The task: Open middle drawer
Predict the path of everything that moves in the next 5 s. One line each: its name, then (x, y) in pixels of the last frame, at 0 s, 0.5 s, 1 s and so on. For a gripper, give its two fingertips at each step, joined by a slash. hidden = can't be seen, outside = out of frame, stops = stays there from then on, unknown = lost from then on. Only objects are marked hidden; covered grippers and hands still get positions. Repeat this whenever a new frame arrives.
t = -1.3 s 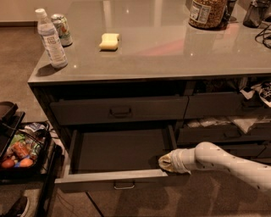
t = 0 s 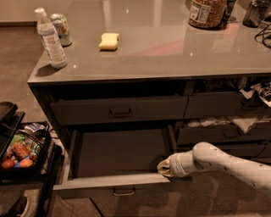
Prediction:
dark gray drawer with metal handle: (122, 155) (123, 161) (123, 167) (123, 174) (123, 179) (123, 182) stops
robot gripper with yellow fingers: (158, 168)/(161, 174) (158, 173)/(161, 179) (160, 183)/(161, 188) (161, 192)/(163, 198) (161, 199)/(163, 205) (161, 203)/(164, 209) (164, 197)/(167, 203) (165, 188)/(167, 194) (161, 181)/(162, 185) (160, 175)/(160, 179) (165, 174)/(165, 178)

